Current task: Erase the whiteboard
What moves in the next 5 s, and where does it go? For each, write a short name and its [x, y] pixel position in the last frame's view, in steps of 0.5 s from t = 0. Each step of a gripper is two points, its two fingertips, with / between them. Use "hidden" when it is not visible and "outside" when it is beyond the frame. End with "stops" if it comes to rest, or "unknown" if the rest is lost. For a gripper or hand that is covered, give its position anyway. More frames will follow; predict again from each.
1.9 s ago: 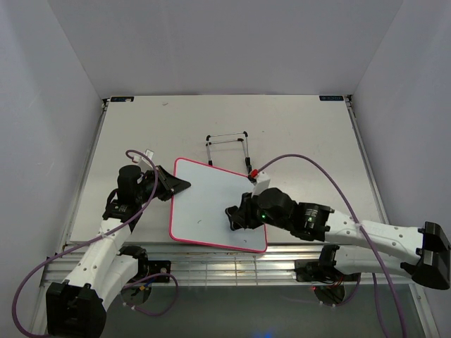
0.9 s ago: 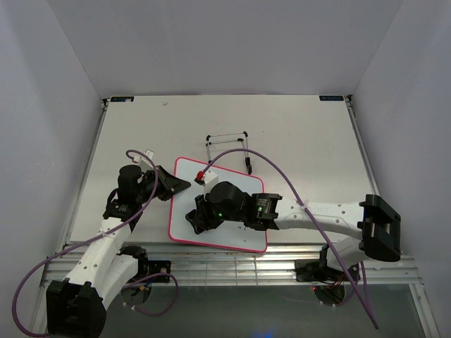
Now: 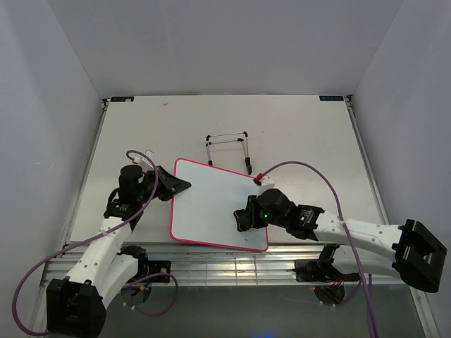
pink-framed whiteboard: [219, 206] [219, 206] [219, 206] [218, 206] [218, 208] [219, 208] [219, 208] [221, 208] [223, 197] [225, 177] [234, 137]
black bone-shaped eraser: [241, 220] [256, 225] [261, 232] [258, 234] [234, 235] [243, 229] [272, 205] [294, 197] [291, 196] stops
robot's left gripper: [189, 184]/[189, 183] [189, 184]/[190, 183] [189, 184]/[190, 183] [189, 183]/[189, 183] [189, 184]/[190, 183] [190, 184]/[191, 184] [190, 184]/[191, 183] [192, 184]/[193, 183] [193, 174]/[193, 173] [193, 154]/[193, 153] [200, 117]/[201, 116]
robot's right gripper: [241, 220]/[244, 219] [254, 222]/[258, 222] [266, 235]/[270, 235] [255, 233]/[259, 232] [232, 233]/[236, 232] [242, 227]/[246, 226] [275, 211]/[279, 212] [294, 193]/[298, 194] [291, 190]/[305, 192] [296, 183]/[311, 185] [297, 174]/[315, 174]

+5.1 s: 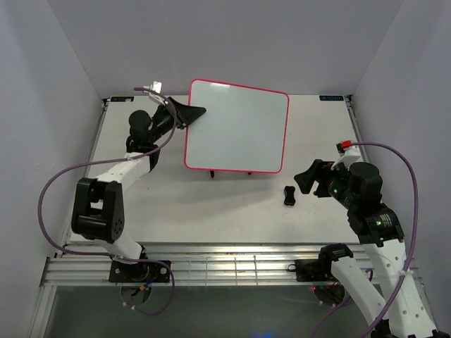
pink-framed whiteboard: [237, 126] [237, 122] [233, 125] [234, 122] [233, 119] [232, 122] [230, 126] [230, 126] [229, 128] [228, 129] [226, 131]
robot's left gripper: [204, 108]/[204, 108] [211, 101]/[211, 101] [202, 106]/[203, 106] [202, 100]/[202, 100] [201, 99]/[201, 99] [201, 103]/[201, 103] [199, 110]/[199, 110] [198, 112]/[198, 112] [197, 115]/[197, 115] [195, 118]/[196, 119] [189, 127]/[191, 129]
robot's right gripper: [296, 176]/[314, 176] [291, 185]/[308, 183] [288, 187]/[305, 184] [286, 188]/[302, 184] [285, 189]/[301, 185] [283, 190]/[299, 186] stops

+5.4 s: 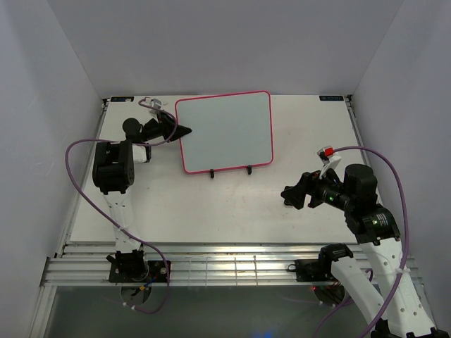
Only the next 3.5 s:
robot's left gripper: [189, 128]/[190, 130] [187, 126]/[192, 141] [176, 124]/[183, 136] [133, 94]/[151, 88] [126, 153]/[150, 145] [108, 173]/[135, 167] [106, 177]/[134, 172] [107, 176]/[135, 171]
robot's right gripper: [282, 192]/[296, 186] [282, 192]/[296, 186] [283, 192]/[298, 185] [304, 166]/[328, 164] [316, 164]/[342, 164] [324, 174]/[352, 174] stops

